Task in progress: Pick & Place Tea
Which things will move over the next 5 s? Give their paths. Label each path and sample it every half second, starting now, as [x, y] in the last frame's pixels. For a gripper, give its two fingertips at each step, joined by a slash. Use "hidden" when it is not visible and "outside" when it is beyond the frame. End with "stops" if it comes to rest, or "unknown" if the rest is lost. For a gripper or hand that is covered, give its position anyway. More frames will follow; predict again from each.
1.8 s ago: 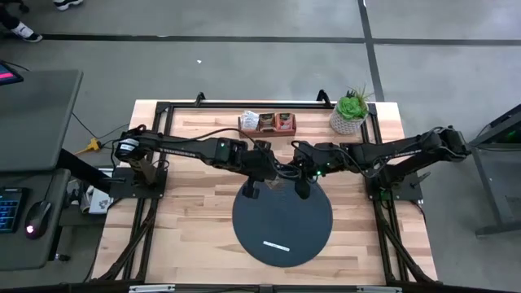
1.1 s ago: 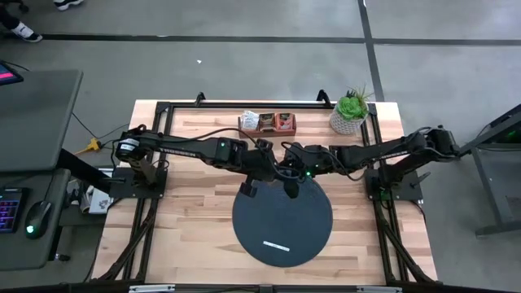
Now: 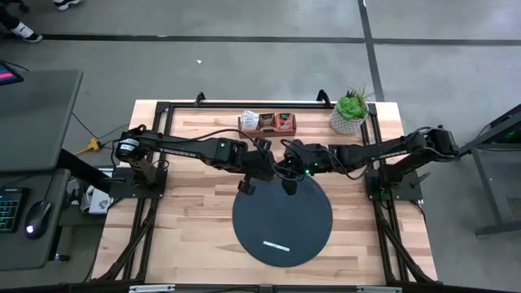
robot's left gripper: [266, 166]/[266, 166] [266, 164]/[264, 169] [262, 166]/[261, 167] [254, 172]/[254, 172] [260, 165]/[260, 165] [264, 165]/[264, 165] [264, 168]/[264, 168] stops
robot's right gripper: [271, 168]/[271, 168] [273, 165]/[273, 165] [275, 173]/[275, 173] [274, 176]/[274, 176] [276, 175]/[276, 175] [276, 176]/[276, 176] [276, 181]/[277, 180] [278, 181]/[278, 172] [278, 180]/[278, 170] [274, 178]/[273, 170] [269, 173]/[269, 172]

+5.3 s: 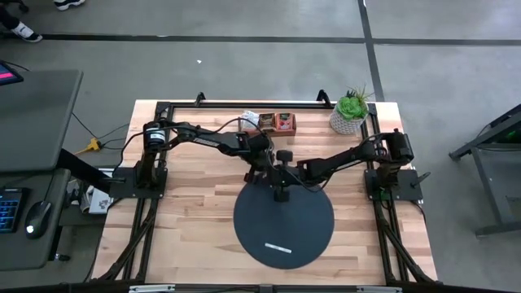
tea bag packet: hidden [269, 173] [268, 166] [269, 146] [269, 136] [268, 137] [269, 137] [269, 137] [269, 135] [268, 133] [265, 130]
robot's left gripper: [264, 171]/[264, 171] [262, 154]/[262, 154] [252, 134]/[252, 134] [244, 136]/[244, 136] [260, 129]/[260, 129] [262, 129]/[262, 131] [261, 130]/[258, 141] [266, 132]/[265, 140] [265, 135]/[265, 135] [265, 135]/[265, 135] [260, 132]/[260, 132]
robot's right gripper: [269, 176]/[269, 176] [271, 178]/[271, 178] [266, 169]/[266, 169] [272, 142]/[273, 142] [272, 132]/[272, 132] [272, 133]/[272, 133] [272, 133]/[272, 133] [272, 133]/[272, 133] [272, 133]/[272, 133] [276, 130]/[276, 126] [305, 107]/[306, 96]

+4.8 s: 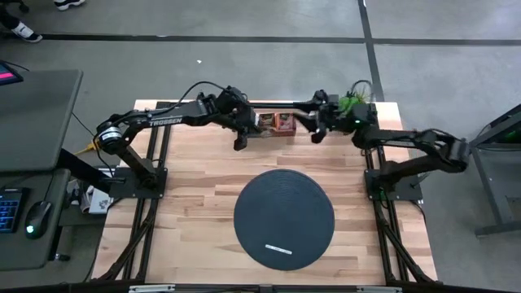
robot's left gripper: [261, 133]/[261, 133] [265, 132]/[265, 132] [262, 127]/[262, 127] [263, 120]/[263, 120] [264, 125]/[264, 125] [261, 124]/[261, 124] [262, 124]/[262, 124] [264, 125]/[264, 125] [264, 117]/[264, 124] [252, 103]/[252, 112] [244, 102]/[244, 110]
robot's right gripper: [291, 115]/[291, 106] [326, 98]/[328, 86] [328, 99]/[330, 88] [327, 100]/[329, 88] [327, 100]/[328, 88] [325, 101]/[327, 89] [324, 103]/[325, 92] [324, 104]/[325, 92] [323, 106]/[324, 94] [323, 106]/[323, 95] [329, 110]/[330, 100]

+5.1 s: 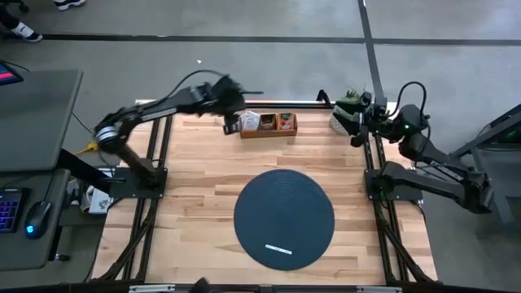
robot's left gripper: [239, 106]/[241, 114] [217, 124]/[221, 132] [207, 134]/[211, 142] [207, 136]/[211, 144] [205, 139]/[208, 147] [201, 138]/[204, 146] [202, 140]/[205, 148] [200, 141]/[203, 150] [206, 147]/[208, 156] stops
robot's right gripper: [332, 112]/[334, 102] [332, 125]/[333, 117] [340, 128]/[338, 123] [343, 129]/[342, 124] [340, 131]/[342, 127] [336, 133]/[340, 130] [326, 147]/[330, 141] stops

